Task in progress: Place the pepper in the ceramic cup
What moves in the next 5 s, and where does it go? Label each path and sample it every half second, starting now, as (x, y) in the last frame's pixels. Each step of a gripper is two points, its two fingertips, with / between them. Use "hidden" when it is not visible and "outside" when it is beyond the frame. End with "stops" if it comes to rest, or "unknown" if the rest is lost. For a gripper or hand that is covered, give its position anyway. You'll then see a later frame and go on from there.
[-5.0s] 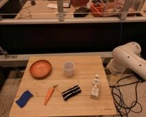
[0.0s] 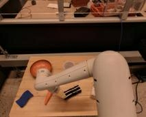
robot's right gripper: (65, 97)/(55, 86) (64, 100)/(55, 88) (64, 100)/(55, 88) (65, 100)/(56, 89) (64, 98)/(55, 87) (60, 96)/(51, 85) (57, 96)/(46, 85) (54, 98)/(44, 88) (54, 90)/(48, 82) (53, 88)/(49, 81) (55, 86)/(48, 76)

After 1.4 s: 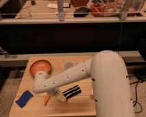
orange carrot-shaped pepper: (50, 95) (50, 95) (50, 95) (50, 95) (50, 95) (50, 95) (50, 95) (50, 95) (50, 95) (50, 95) (50, 92)
robot's right gripper: (65, 100)/(56, 89) (65, 99)/(56, 87) (61, 96)/(52, 85) (57, 95)/(47, 85) (54, 98)/(44, 87) (53, 92)/(47, 83) (53, 88)/(48, 81) (54, 86)/(48, 76) (56, 92)/(46, 82) (55, 97)/(46, 90) (51, 94)/(49, 93)

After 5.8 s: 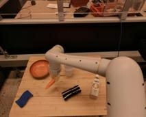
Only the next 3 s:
orange carrot-shaped pepper: (53, 81) (55, 75) (66, 71) (69, 68) (69, 66) (69, 65) (68, 65)
robot's right gripper: (55, 80)/(54, 79) (56, 73)/(56, 72) (69, 70)/(68, 69) (72, 68)/(71, 67) (71, 63)/(70, 63) (73, 66)/(68, 60) (74, 69)/(67, 58)

